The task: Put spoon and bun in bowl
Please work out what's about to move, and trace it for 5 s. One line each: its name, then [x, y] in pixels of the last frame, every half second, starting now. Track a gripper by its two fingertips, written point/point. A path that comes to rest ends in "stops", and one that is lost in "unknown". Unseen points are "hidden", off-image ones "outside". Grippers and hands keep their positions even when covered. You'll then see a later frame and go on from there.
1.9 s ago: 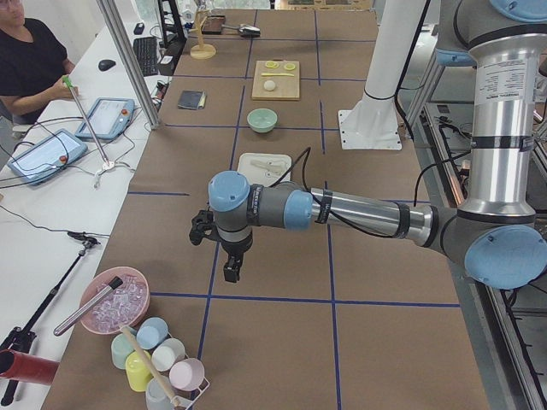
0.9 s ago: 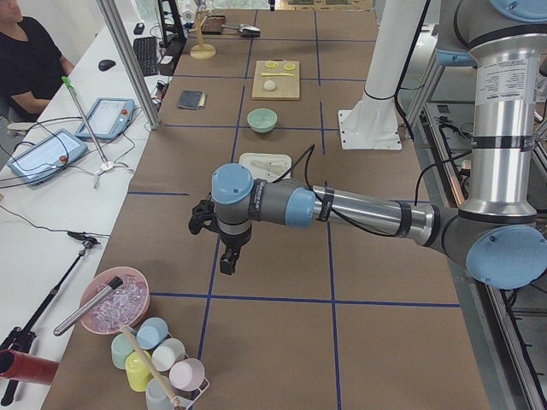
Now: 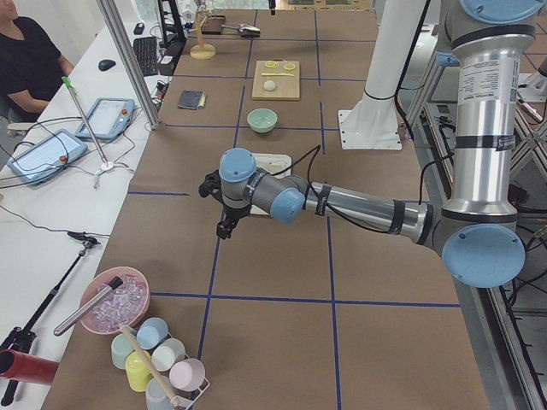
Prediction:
white spoon: [268, 167] [268, 167] [268, 167] [268, 167] [268, 167] [268, 167] [267, 150] [265, 128] [263, 116] hidden hidden
robot's left gripper: [229, 226]/[247, 207] [236, 181]/[250, 165] [247, 172]/[258, 157] [252, 173]/[262, 159] [256, 171]/[266, 159] [261, 169]/[264, 165] [262, 153]/[262, 152] [256, 117]/[257, 116] [256, 107]/[256, 106] [256, 115]/[261, 108] [244, 129]/[252, 119]
robot's right gripper: [275, 16]/[273, 10] [276, 17]/[273, 11] [276, 17]/[273, 11] [276, 17]/[273, 12] [276, 18]/[273, 12] [276, 18]/[273, 12] [275, 18]/[273, 12] [275, 18]/[273, 12] [275, 19]/[273, 13] [274, 22]/[273, 15] [268, 38]/[268, 32]

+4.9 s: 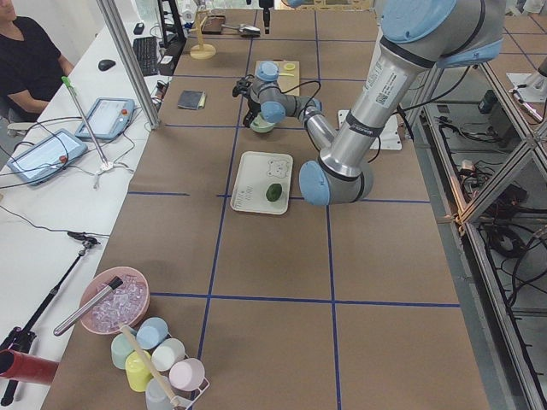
robot's left gripper: [246, 127]/[254, 117] [222, 142]/[233, 134] [218, 155]/[230, 147] [218, 155]/[230, 147] [218, 155]/[231, 146] [218, 155]/[231, 146] [219, 156]/[232, 147] [220, 159]/[233, 150] [219, 159]/[233, 150] [219, 160]/[233, 151] [216, 167]/[230, 158]
robot's right gripper: [269, 35]/[269, 29] [268, 64]/[271, 58] [270, 83]/[272, 75] [268, 87]/[270, 79] [268, 87]/[270, 80] [270, 84]/[271, 83] [264, 87]/[264, 86] [253, 98]/[254, 98] [255, 108]/[256, 107] [254, 110]/[261, 105] [258, 82]/[264, 76]

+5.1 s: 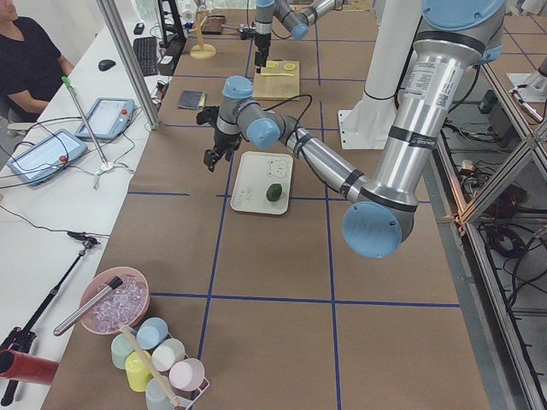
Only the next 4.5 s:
robot's left gripper: [213, 170]/[228, 160] [195, 202]/[213, 189] [193, 257]/[212, 232] [222, 283]/[236, 255] [223, 284]/[237, 256] [235, 289]/[245, 260] [231, 286]/[243, 257] [229, 284]/[241, 256] stops
robot's right gripper: [259, 75]/[265, 69] [260, 38]/[262, 32] [268, 15]/[267, 7] [275, 8]/[274, 1] [276, 8]/[274, 1] [277, 9]/[276, 2] stops

